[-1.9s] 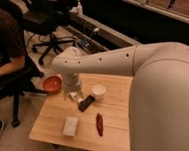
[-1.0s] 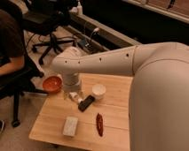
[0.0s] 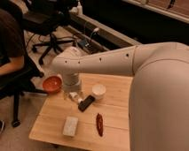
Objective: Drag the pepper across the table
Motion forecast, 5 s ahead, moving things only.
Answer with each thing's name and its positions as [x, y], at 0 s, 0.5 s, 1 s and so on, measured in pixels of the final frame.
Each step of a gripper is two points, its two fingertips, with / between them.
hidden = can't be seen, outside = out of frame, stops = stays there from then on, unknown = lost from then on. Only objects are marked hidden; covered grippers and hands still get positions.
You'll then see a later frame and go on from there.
robot's right gripper: [66, 99]/[85, 97] [66, 99]/[85, 97] [71, 107]/[89, 105] [80, 117]/[98, 116] [86, 121]/[104, 123] [90, 122]/[107, 123] [91, 123]/[108, 124] [90, 123]/[106, 122] [93, 126]/[109, 123] [91, 125]/[108, 123] [92, 125]/[107, 124]

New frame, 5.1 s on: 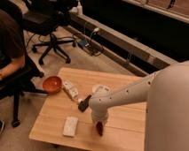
dark red pepper: [99, 125] [98, 123] [98, 122] [93, 118] [86, 118] [83, 120] [81, 121] [79, 122] [76, 121] [72, 120] [67, 118]
pale rectangular sponge: [71, 127] [71, 127] [71, 127] [71, 127] [71, 127] [71, 127] [69, 127] [68, 128] [66, 128] [64, 128] [62, 129]
black eraser: [86, 103] [86, 103] [86, 103] [86, 104] [83, 104] [81, 104] stops
robot's right gripper: [94, 124]/[105, 123] [99, 123]/[103, 123] [98, 122]/[101, 122] [91, 118]/[94, 117] [85, 118]/[88, 117] [81, 120]/[84, 119] [79, 121]/[83, 121] [78, 122]/[81, 121] [74, 121]/[78, 120] [70, 120]/[73, 118] [66, 118]/[69, 117]

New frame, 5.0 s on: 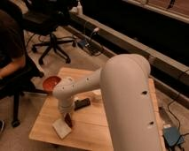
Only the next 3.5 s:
dark red pepper: [67, 118] [65, 117] [63, 116] [61, 115] [58, 114] [55, 114] [51, 116] [48, 118]
pale rectangular sponge: [62, 129] [61, 129] [60, 129] [59, 129] [59, 130] [58, 130] [56, 132] [55, 133]
robot's right gripper: [66, 118]/[69, 117] [63, 117]/[66, 116] [62, 116]/[65, 115] [59, 116]/[63, 115] [56, 116]/[60, 114] [53, 116]/[56, 114] [49, 118]/[52, 116] [46, 120]/[49, 118]

